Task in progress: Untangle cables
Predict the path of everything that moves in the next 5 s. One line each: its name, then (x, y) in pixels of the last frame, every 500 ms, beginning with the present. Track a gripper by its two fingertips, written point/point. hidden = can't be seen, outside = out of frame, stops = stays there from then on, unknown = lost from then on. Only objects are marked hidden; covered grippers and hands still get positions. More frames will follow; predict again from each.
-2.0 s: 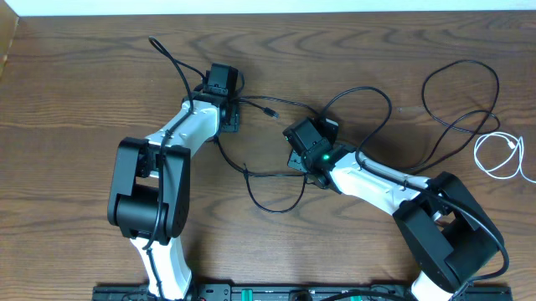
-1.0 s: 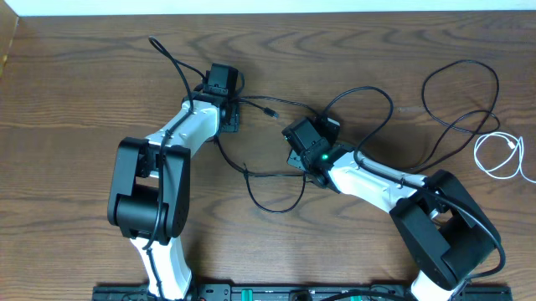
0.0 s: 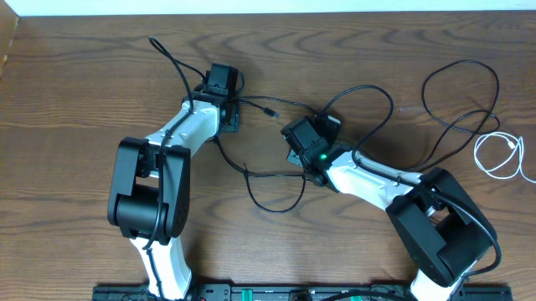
long black cable: (406, 142) (406, 142) (406, 141) (404, 135) (417, 130) (453, 130) (466, 131) (461, 129) (457, 126) stops
robot's left gripper: (196, 117)/(225, 120) (196, 117)/(225, 120) (196, 117)/(225, 120) (196, 117)/(225, 120) (196, 117)/(225, 120) (196, 117)/(225, 120) (196, 117)/(225, 120) (196, 117)/(225, 120) (196, 117)/(225, 120) (201, 119)/(219, 121) (217, 123)/(218, 123)
robot's right gripper: (301, 149)/(310, 153) (302, 148)/(310, 152) (304, 147)/(304, 147) (297, 134)/(297, 134) (321, 65)/(321, 65) (431, 61)/(431, 61) (502, 105)/(502, 105) (456, 97)/(482, 125) (420, 92)/(451, 116) (356, 95)/(391, 107) (303, 126)/(335, 129)

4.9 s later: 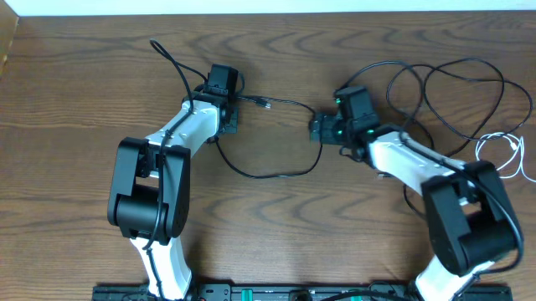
short black cable: (263, 132) (265, 134) (265, 134) (266, 135) (271, 139) (277, 144) (284, 149) (286, 151) (285, 149) (283, 148) (280, 145)
robot's left gripper: (214, 122)/(215, 122) (206, 116)/(229, 117) (203, 125)/(230, 125) (219, 131)/(231, 131) (238, 158)/(240, 157) (240, 159)/(258, 150) (184, 125)/(202, 114) (157, 132)/(175, 118) stops
robot's right gripper: (309, 124)/(340, 127) (292, 129)/(325, 129) (294, 126)/(328, 126) (295, 125)/(329, 126) (294, 125)/(329, 125) (292, 125)/(326, 124) (287, 118)/(320, 116) (257, 120)/(286, 116) (245, 152)/(270, 149) (230, 147)/(249, 141) (224, 188)/(242, 165)

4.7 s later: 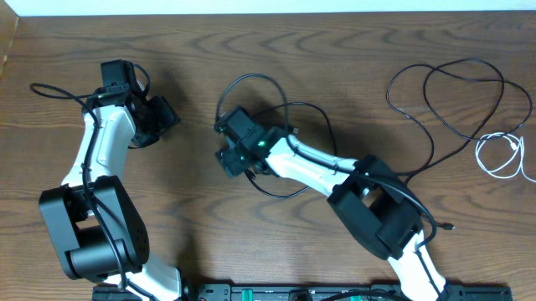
short black cable: (282, 147) (278, 143) (274, 139) (273, 139) (273, 137) (275, 137) (276, 137) (275, 136) (273, 134) (272, 132) (271, 130)
robot's right gripper: (223, 163)/(243, 150) (227, 189)/(242, 167) (240, 175)/(244, 169) (229, 177)/(245, 154) (230, 166)/(233, 161) (231, 158)/(231, 158) (253, 87)/(253, 87) (250, 110)/(250, 110) (224, 132)/(224, 132) (213, 143)/(229, 128) (218, 153)/(221, 151)

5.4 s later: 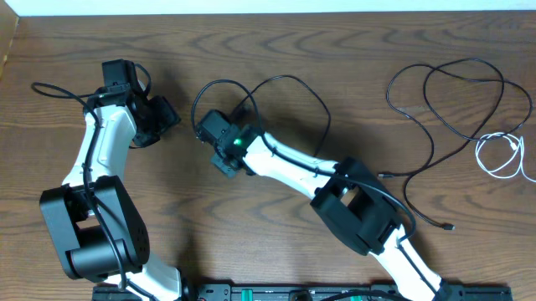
short black cable: (276, 128) (293, 127) (305, 127) (301, 134) (300, 136) (302, 133) (307, 125) (320, 115) (364, 97) (405, 94) (403, 97)
long black cable: (454, 125) (454, 125) (454, 125) (454, 125) (454, 125) (454, 125) (454, 125) (455, 124) (462, 123) (472, 122) (472, 122)
robot's right gripper: (231, 155)/(231, 155) (270, 124)/(270, 124) (275, 128)/(275, 128) (254, 155)/(260, 148) (252, 167)/(274, 145) (281, 176)/(283, 172) (281, 173)/(281, 173) (306, 144)/(306, 144) (362, 121)/(362, 121) (396, 124)/(396, 124) (375, 128)/(408, 108)

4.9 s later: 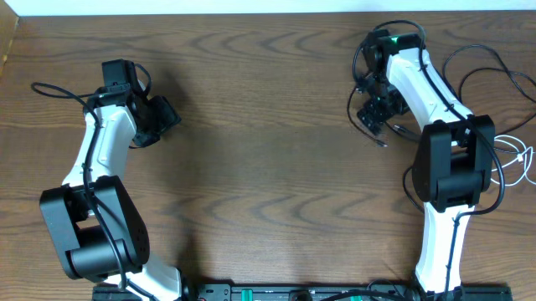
robot's left gripper: (157, 132)/(176, 118) (157, 132)/(176, 118) (152, 135)/(181, 114) (151, 136)/(181, 114) (151, 136)/(181, 114) (146, 129)/(177, 107) (129, 113)/(164, 91) (147, 155)/(182, 143) (153, 192)/(187, 178) (143, 184)/(181, 172) (141, 174)/(185, 168)
robot's right gripper: (376, 133)/(408, 111) (386, 102)/(426, 101) (374, 85)/(411, 90) stops

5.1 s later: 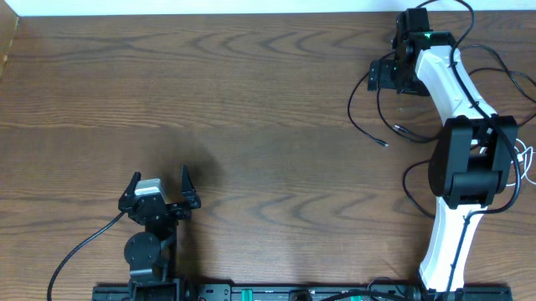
robot's right gripper: (373, 85)/(411, 90) (373, 85)/(411, 90) (373, 85)/(411, 90) (373, 85)/(411, 90) (373, 85)/(411, 90) (409, 43)/(454, 52) (445, 15)/(502, 27) (412, 71)/(469, 75) (406, 181)/(458, 185) (408, 170)/(456, 178) (434, 140)/(486, 147)

